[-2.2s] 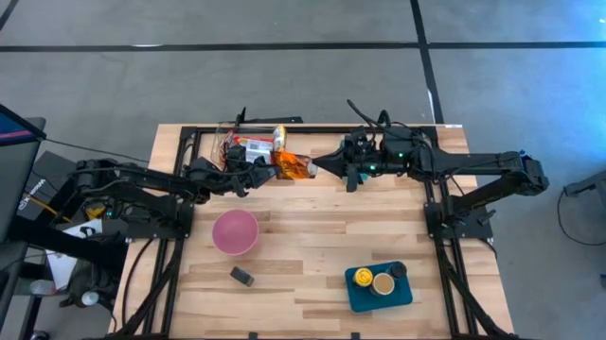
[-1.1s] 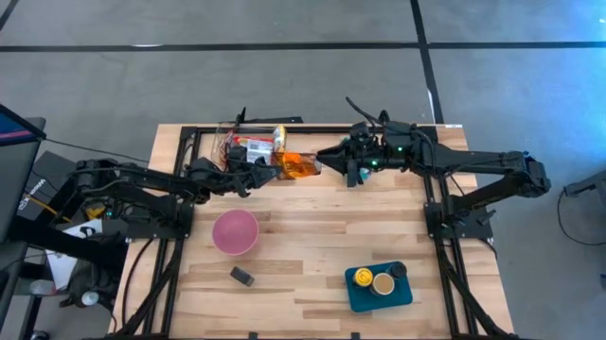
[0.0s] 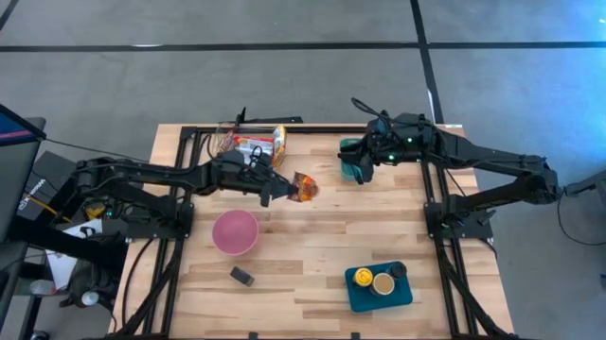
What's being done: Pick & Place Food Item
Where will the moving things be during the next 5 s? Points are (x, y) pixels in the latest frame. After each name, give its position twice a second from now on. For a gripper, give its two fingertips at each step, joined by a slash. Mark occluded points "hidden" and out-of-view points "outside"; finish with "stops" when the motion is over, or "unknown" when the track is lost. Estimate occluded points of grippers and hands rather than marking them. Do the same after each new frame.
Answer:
orange snack packet: (302, 187) (296, 191) (303, 190) (313, 195) (318, 199) (319, 203) (319, 205) (320, 206) stops
robot's left gripper: (299, 189)/(299, 189) (297, 195)/(297, 195) (298, 192)/(298, 192) (308, 197)/(308, 197) (310, 204)/(310, 204) stops
robot's right gripper: (338, 154)/(340, 150) (341, 161)/(344, 155) (340, 172)/(341, 165) (325, 187)/(324, 179) (324, 195)/(323, 188) (320, 196)/(318, 189) (318, 201)/(315, 195) (314, 205)/(312, 198) (314, 208)/(313, 204) stops

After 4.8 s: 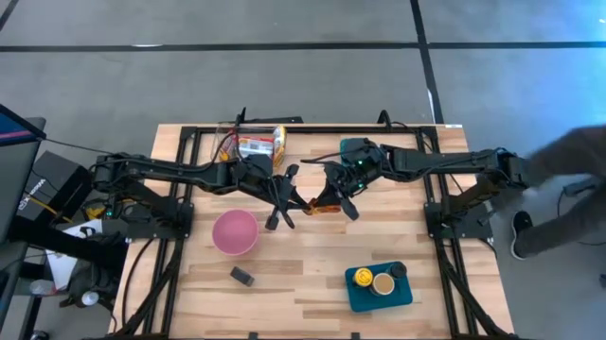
orange snack packet: (323, 206) (327, 201) (333, 185) (357, 206) (370, 236) (390, 270) (399, 292) (391, 298) (379, 299) (368, 297) (357, 295)
robot's left gripper: (311, 208)/(311, 208) (312, 203)/(311, 208) (314, 190)/(313, 201) (317, 188)/(316, 197) (320, 180)/(319, 190) stops
robot's right gripper: (314, 206)/(314, 206) (319, 200)/(319, 200) (328, 185)/(328, 185) (350, 201)/(350, 201) (366, 230)/(366, 230) (392, 271)/(392, 271) (402, 290)/(402, 290) (391, 293)/(391, 293) (373, 297)/(373, 297) (357, 295)/(357, 295) (351, 288)/(351, 288)

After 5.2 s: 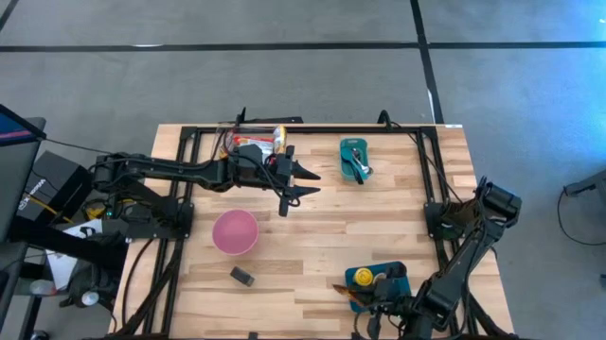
robot's right gripper: (350, 290)/(350, 290) (349, 291)/(349, 291) (349, 292)/(349, 292) (348, 290)/(348, 290) (348, 293)/(348, 293) (348, 295)/(349, 291) (350, 299)/(352, 295) (361, 292)/(362, 288) (372, 280)/(373, 275) (377, 272)/(377, 271) (369, 255)/(370, 255)

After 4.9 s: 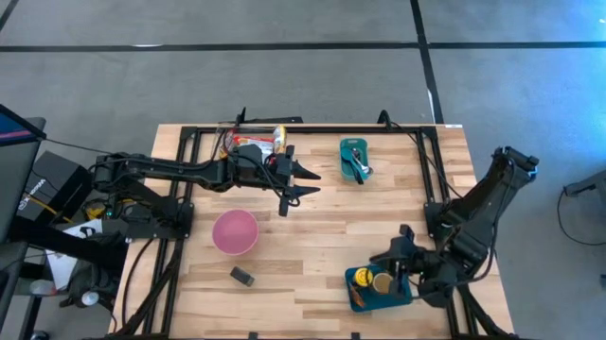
robot's left gripper: (321, 179)/(320, 189) (321, 180)/(321, 190) (322, 193)/(320, 199) (303, 235)/(297, 241) (262, 253)/(261, 255) (243, 274)/(243, 274) (227, 266)/(227, 266) (232, 270)/(232, 272) (237, 266)/(231, 277) stops
robot's right gripper: (372, 260)/(372, 260) (365, 238)/(365, 238) (362, 234)/(362, 234) (363, 234)/(363, 234) (361, 228)/(361, 228) (357, 215)/(357, 214) (355, 202)/(355, 202) (354, 195)/(354, 195) stops

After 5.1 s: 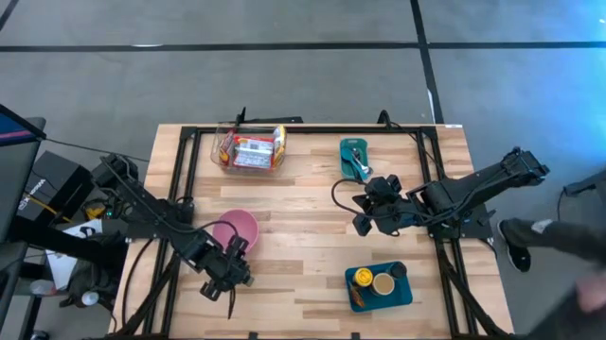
small dark green box: (242, 277) (242, 277) (243, 277) (243, 277) (243, 277) (243, 277) (256, 273) (272, 268) (288, 255) (302, 241) (310, 244)
robot's left gripper: (242, 267)/(234, 283) (242, 266)/(234, 281) (242, 266)/(235, 280) (242, 270)/(237, 279) (242, 270)/(237, 279) (242, 270)/(237, 279) (244, 272)/(240, 281) (260, 270)/(258, 279) (283, 245)/(284, 253) (296, 235)/(298, 242) (303, 244)/(304, 250)
robot's right gripper: (354, 197)/(354, 197) (354, 197)/(354, 197) (354, 197)/(354, 197) (354, 197)/(354, 197) (354, 197)/(354, 197) (354, 197)/(354, 197) (354, 197)/(354, 197) (353, 200)/(353, 200) (342, 210)/(342, 210) (329, 215)/(329, 214) (327, 230)/(326, 219)

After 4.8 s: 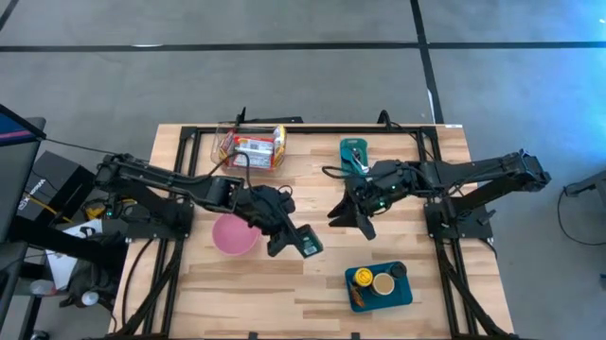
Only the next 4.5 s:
small dark green box: (307, 242) (314, 248) (319, 247) (321, 245) (322, 245) (322, 244) (322, 244) (335, 248) (350, 254) (366, 260)
robot's left gripper: (299, 235)/(300, 242) (307, 244)/(308, 251) (310, 240)/(311, 247) (312, 238)/(314, 244) (313, 235)/(315, 241) (313, 235)/(315, 241) (313, 234)/(315, 242) (310, 236)/(313, 248) (311, 237)/(312, 250) (320, 234)/(319, 247)
robot's right gripper: (330, 223)/(329, 217) (323, 238)/(322, 225) (322, 241)/(321, 228) (317, 243)/(316, 230) (317, 242)/(317, 231) (317, 240)/(317, 233) (317, 240)/(317, 233) (319, 241)/(318, 234) (334, 237)/(334, 230) (359, 249)/(359, 242)

